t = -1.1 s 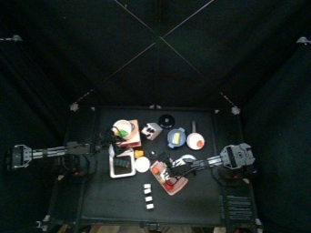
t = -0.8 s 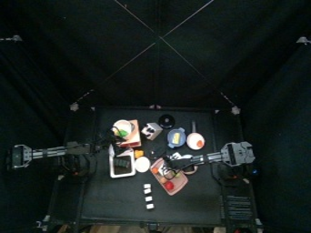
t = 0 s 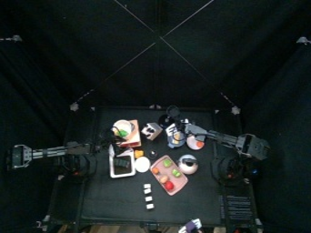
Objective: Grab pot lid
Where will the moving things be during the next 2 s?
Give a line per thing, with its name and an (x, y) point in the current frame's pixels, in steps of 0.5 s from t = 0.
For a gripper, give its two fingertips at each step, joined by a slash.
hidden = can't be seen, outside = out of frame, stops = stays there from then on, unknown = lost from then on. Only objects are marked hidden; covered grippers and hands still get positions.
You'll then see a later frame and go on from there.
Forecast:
robot's right gripper: (165, 130)/(173, 125) (161, 121)/(169, 117) stops

